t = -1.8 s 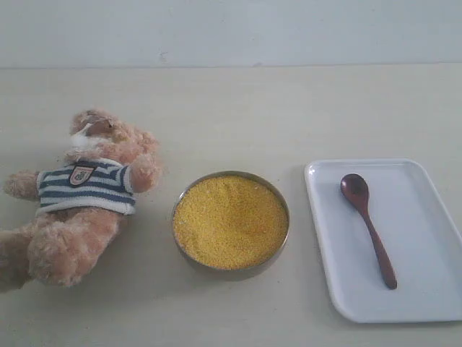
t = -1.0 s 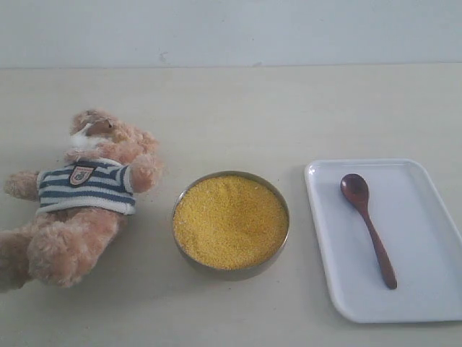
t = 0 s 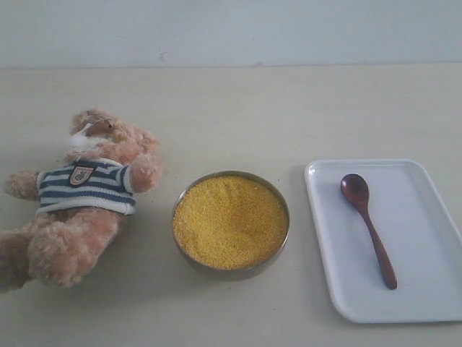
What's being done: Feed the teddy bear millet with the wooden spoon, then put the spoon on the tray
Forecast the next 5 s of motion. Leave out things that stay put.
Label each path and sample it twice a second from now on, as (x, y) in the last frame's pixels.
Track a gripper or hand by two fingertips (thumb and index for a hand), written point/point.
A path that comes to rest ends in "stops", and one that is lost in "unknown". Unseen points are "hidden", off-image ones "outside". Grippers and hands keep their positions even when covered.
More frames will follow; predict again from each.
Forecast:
robot's left gripper: outside outside outside outside outside outside/(7, 82) (53, 168)/(121, 152) (52, 212)/(123, 201) (56, 217)/(124, 213) (55, 212)/(95, 222) (57, 204)/(88, 227)
robot's right gripper: outside outside outside (441, 56)/(441, 56) (443, 76)/(443, 76) (453, 101)/(453, 101) (452, 104)/(452, 104) (451, 104)/(451, 104) (451, 104)/(451, 104) (458, 149)/(458, 149) (379, 241)/(420, 224)

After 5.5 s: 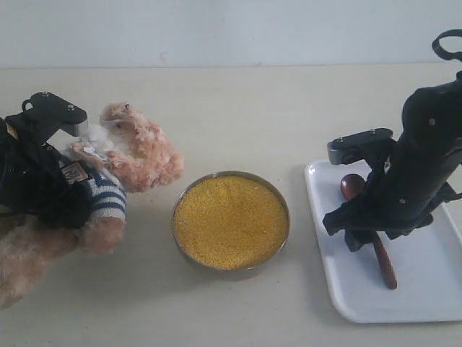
dark wooden spoon: (369, 228) (372, 225) (380, 189) hidden hidden hidden hidden hidden hidden hidden (271, 205)
robot's left gripper: (61, 202)/(93, 223) (60, 202)/(93, 224) (61, 202)/(93, 223) (65, 202)/(99, 221) (67, 206)/(101, 224) (67, 208)/(101, 226) (65, 199)/(100, 217) stops
robot's right gripper: (350, 247)/(387, 236) (367, 253)/(377, 250) (392, 211)/(399, 206) (362, 178)/(360, 167) (317, 172)/(311, 164) (277, 166)/(271, 159) (292, 195)/(285, 188) (298, 209)/(292, 202) (307, 216)/(302, 208) (306, 218)/(302, 210) (305, 227)/(302, 218)

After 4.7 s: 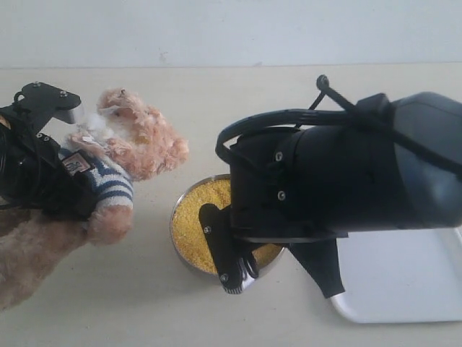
teddy bear in striped sweater: (82, 189) (82, 189) (82, 189) (82, 188) (82, 187) (82, 185) (82, 184) (82, 183) (81, 179) (79, 170) (78, 166)
dark wooden spoon: hidden (271, 205) (273, 213) (266, 216) (226, 196) (185, 176) (150, 161) (138, 164) (119, 147) (106, 124) (97, 113)
robot's left gripper: (66, 199)/(100, 217) (66, 199)/(100, 216) (66, 199)/(100, 216) (66, 199)/(100, 216) (66, 199)/(100, 216) (67, 194)/(102, 212) (68, 193)/(102, 210) (69, 192)/(104, 209) (70, 190)/(105, 207) (70, 177)/(105, 194) (65, 172)/(102, 187)
robot's right gripper: (307, 223)/(303, 214) (295, 213)/(293, 204) (309, 240)/(308, 230) (288, 230)/(290, 222) (234, 193)/(240, 189) (183, 190)/(191, 188) (153, 185)/(161, 183) (138, 182)/(146, 181) (119, 157)/(127, 158) (102, 132)/(110, 136) (94, 138)/(101, 143)

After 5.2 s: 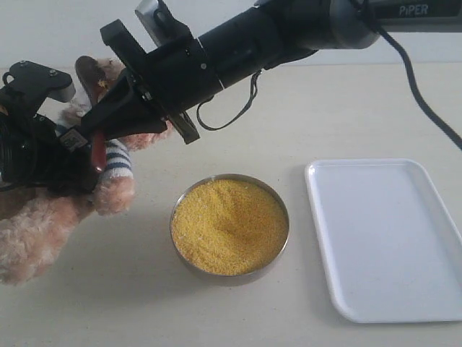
teddy bear in striped sweater: (78, 166) (78, 166) (78, 166) (77, 165) (77, 173) (71, 171) (66, 168) (62, 167) (49, 169) (52, 178) (55, 177)
dark wooden spoon: (93, 112) (88, 101) (84, 90) (159, 79) (282, 102) (330, 163) (379, 225) (373, 227) stops
robot's left gripper: (65, 172)/(102, 187) (65, 172)/(102, 187) (64, 172)/(101, 187) (63, 174)/(101, 187) (62, 184)/(101, 194) (60, 184)/(100, 193) (46, 184)/(87, 188) (45, 184)/(87, 187) (28, 196)/(71, 191) (38, 204)/(78, 198) (24, 190)/(87, 180)
robot's right gripper: (86, 127)/(93, 133) (73, 107)/(79, 115) (73, 104)/(80, 111) (160, 105)/(167, 107) (286, 127)/(293, 124) (367, 185)/(375, 184) (380, 245)/(388, 244) (361, 239)/(407, 236) (359, 183)/(409, 185) (359, 181)/(409, 183) (358, 179)/(409, 180)

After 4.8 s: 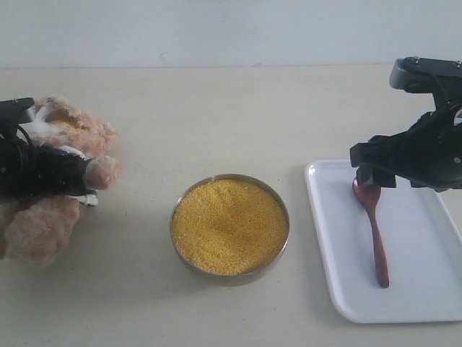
robot's left gripper: (33, 202)/(82, 194) (18, 180)/(84, 170) (17, 127)/(34, 125) outside outside outside outside outside outside stops
robot's right gripper: (359, 180)/(409, 181) (358, 179)/(409, 180) (368, 179)/(395, 180) (396, 100)/(397, 100) outside outside outside outside outside outside outside

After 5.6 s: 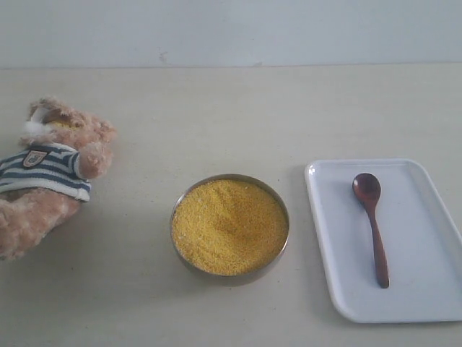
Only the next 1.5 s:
human hand: outside (10, 145)/(26, 140) (48, 144)/(64, 138) (42, 146)/(63, 140)

